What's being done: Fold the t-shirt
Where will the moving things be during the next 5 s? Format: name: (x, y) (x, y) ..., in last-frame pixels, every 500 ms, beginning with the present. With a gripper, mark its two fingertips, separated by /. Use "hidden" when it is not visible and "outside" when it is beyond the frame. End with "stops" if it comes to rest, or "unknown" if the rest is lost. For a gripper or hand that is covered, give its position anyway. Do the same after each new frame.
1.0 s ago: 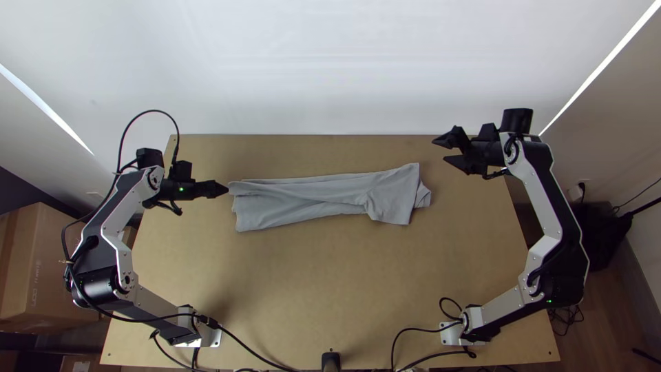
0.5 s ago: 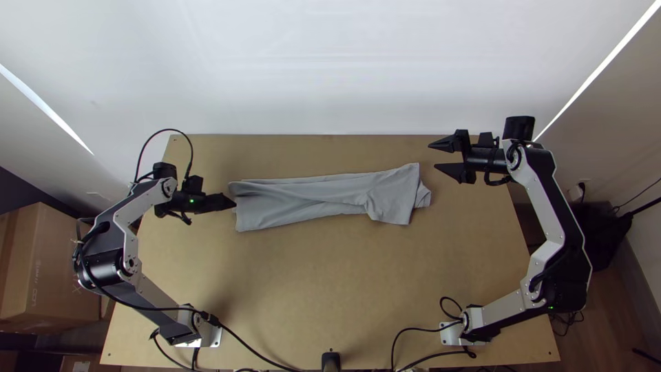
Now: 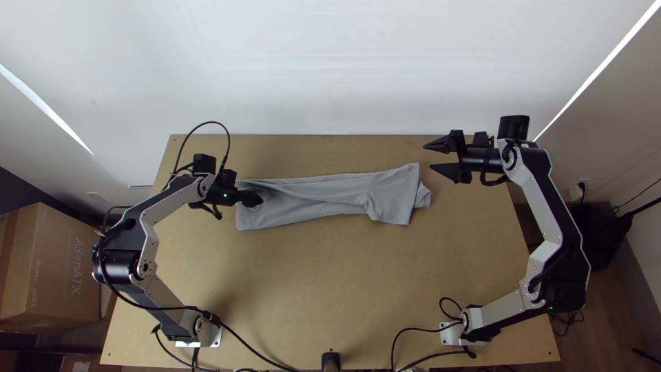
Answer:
gray t-shirt: (333, 197) (298, 202) (285, 200) (286, 194) (307, 194) (312, 196) (318, 198) stops
robot's left gripper: (248, 203)/(267, 205) (224, 206)/(244, 204) (175, 208)/(195, 202) (231, 180)/(251, 183) (284, 177)/(305, 183) (324, 173)/(346, 181) (341, 170)/(363, 179) (256, 120)/(286, 125) (191, 134)/(225, 133) (174, 139)/(208, 136) (174, 141)/(207, 138)
robot's right gripper: (421, 143)/(429, 166) (420, 146)/(428, 169) (423, 145)/(431, 168) (424, 149)/(432, 172) (424, 154)/(433, 176) (423, 160)/(432, 182) (405, 171)/(417, 190) (367, 177)/(387, 189) (342, 169)/(368, 168) (357, 189)/(383, 184) (366, 171)/(384, 181)

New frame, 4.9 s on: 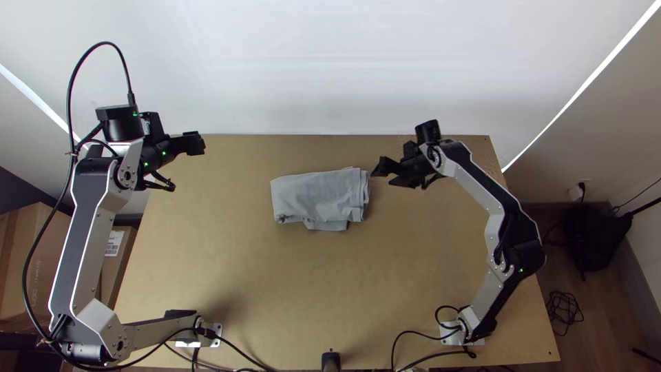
gray t-shirt: (320, 198) (320, 198) (319, 198) (338, 192) (420, 167) (462, 169) stops
robot's left gripper: (175, 142)/(208, 138) (168, 142)/(202, 137) (156, 141)/(191, 135) (148, 146)/(183, 139) (151, 148)/(185, 141) (150, 147)/(185, 140) (139, 153)/(176, 147) (141, 199)/(177, 193) (147, 221)/(181, 214) (164, 219)/(197, 216) (173, 227)/(204, 223)
robot's right gripper: (367, 174)/(388, 182) (353, 177)/(370, 187) (332, 181)/(350, 188) (351, 175)/(368, 185) (443, 157)/(454, 175) (504, 161)/(514, 181) (564, 144)/(593, 162) (544, 187)/(581, 203) (534, 210)/(574, 226) (522, 219)/(559, 236) (503, 227)/(534, 243)

